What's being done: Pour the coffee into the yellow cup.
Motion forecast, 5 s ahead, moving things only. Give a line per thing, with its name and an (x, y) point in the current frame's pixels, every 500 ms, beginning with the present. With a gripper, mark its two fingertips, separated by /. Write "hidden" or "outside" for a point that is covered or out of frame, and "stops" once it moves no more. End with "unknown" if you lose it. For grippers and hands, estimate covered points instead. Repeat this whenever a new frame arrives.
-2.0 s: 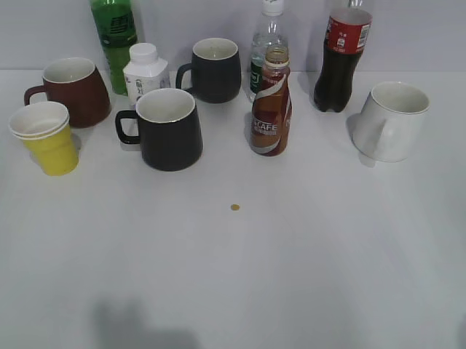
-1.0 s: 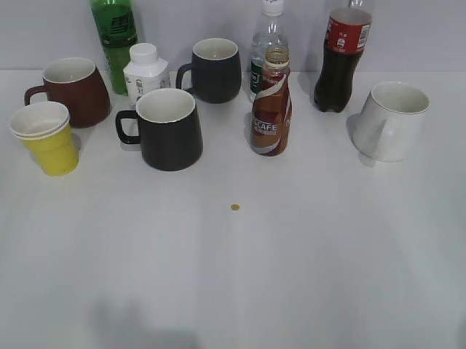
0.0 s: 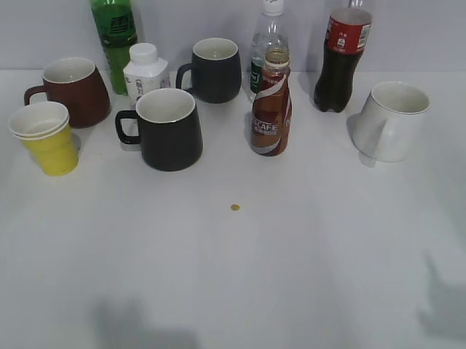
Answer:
yellow paper cup: (47, 138) (47, 138) (47, 138) (48, 137) (48, 137) (52, 134) (63, 125) (72, 115) (74, 117) (78, 117) (79, 118)
robot's left gripper: outside outside outside/(25, 157) (12, 149)/(58, 151) (35, 161)/(76, 165) (36, 155)/(76, 161) (42, 117)/(82, 122) (53, 119)/(91, 124) (44, 133)/(86, 139) (61, 116)/(101, 122) (72, 111)/(108, 116)
robot's right gripper: outside outside (426, 106)/outside (364, 87)/(413, 78) (338, 75)/(384, 64) (326, 95)/(369, 84) stops

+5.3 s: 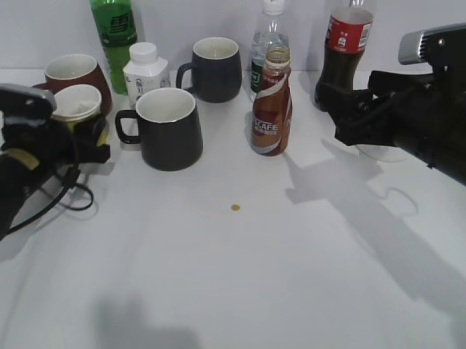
yellow paper cup: (79, 119) (63, 157) (80, 179) (97, 187) (129, 174) (155, 172) (170, 172) (192, 164) (214, 163) (221, 167) (222, 169)
brown Nescafe coffee bottle: (272, 105) (272, 105) (271, 105) (270, 104) (270, 104) (266, 99) (261, 93) (256, 90) (256, 91) (258, 96) (259, 97)
robot's left gripper: (77, 115)/(102, 119) (65, 151)/(90, 158) (96, 175)/(115, 188) (108, 181)/(126, 197) (141, 158)/(157, 177) (170, 164)/(186, 183) (190, 162)/(206, 181) (198, 155)/(214, 174) (225, 153)/(241, 173) (226, 158)/(242, 178) (228, 160)/(243, 181)
robot's right gripper: (326, 93)/(369, 82) (296, 90)/(336, 72) (266, 121)/(299, 106) (253, 116)/(285, 104) (246, 119)/(276, 108) (246, 109)/(271, 99) (236, 114)/(259, 96) (234, 110)/(247, 77) (238, 110)/(245, 73) (244, 111)/(244, 74) (246, 112)/(243, 75)

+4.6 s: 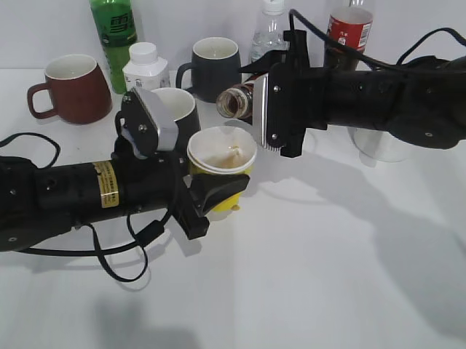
brown Nescafe coffee bottle: (258, 97) (259, 97) (260, 95) (260, 94) (260, 94) (260, 93) (259, 91) (259, 91) (259, 91) (259, 88) (257, 87)
robot's right gripper: (244, 112)/(244, 74) (246, 112)/(242, 75) (250, 106)/(245, 70) (251, 105)/(245, 69) (251, 104)/(244, 68) (250, 102)/(243, 67) (249, 100)/(242, 65) (249, 100)/(242, 65) (249, 99)/(241, 65) (250, 98)/(244, 62) (241, 104)/(246, 66)

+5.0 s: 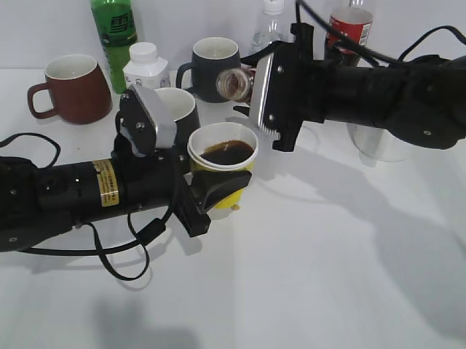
yellow paper cup: (222, 164) (196, 151) (127, 121) (82, 105) (58, 105) (63, 125) (71, 141) stops
brown Nescafe coffee bottle: (257, 87) (262, 77) (275, 73) (276, 72) (275, 81) (275, 81) (275, 81) (275, 81) (273, 83) (266, 95) (264, 105)
robot's left gripper: (229, 155)/(245, 176) (204, 142)/(222, 160) (140, 112)/(160, 127) (90, 97)/(113, 108) (57, 98)/(82, 106) (65, 119)/(89, 126) (75, 136)/(98, 142) (70, 135)/(103, 143) (65, 140)/(102, 148) (55, 151)/(94, 159) (38, 164)/(78, 172)
robot's right gripper: (241, 104)/(246, 66) (238, 93)/(257, 64) (245, 87)/(271, 69) (245, 84)/(272, 72) (245, 91)/(271, 80) (245, 91)/(271, 80) (245, 91)/(271, 80) (245, 91)/(271, 80) (245, 91)/(271, 79) (237, 104)/(262, 93) (236, 110)/(260, 98)

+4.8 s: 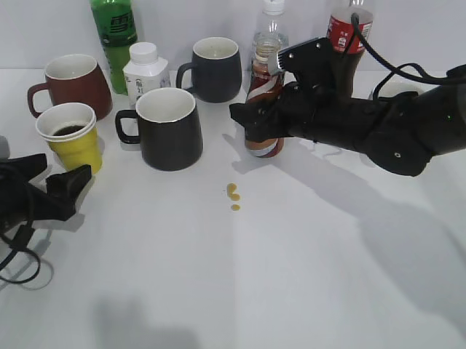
robot's left gripper: (46, 162)/(85, 171) (29, 165)/(70, 174) (18, 172)/(59, 177) outside/(24, 173) outside outside stops
robot's right gripper: (236, 111)/(261, 99) (234, 111)/(261, 98) (236, 121)/(266, 107) (256, 127)/(288, 115) (271, 143)/(304, 129) (291, 123)/(327, 104) (397, 48)/(451, 27) outside (99, 13)/outside outside outside

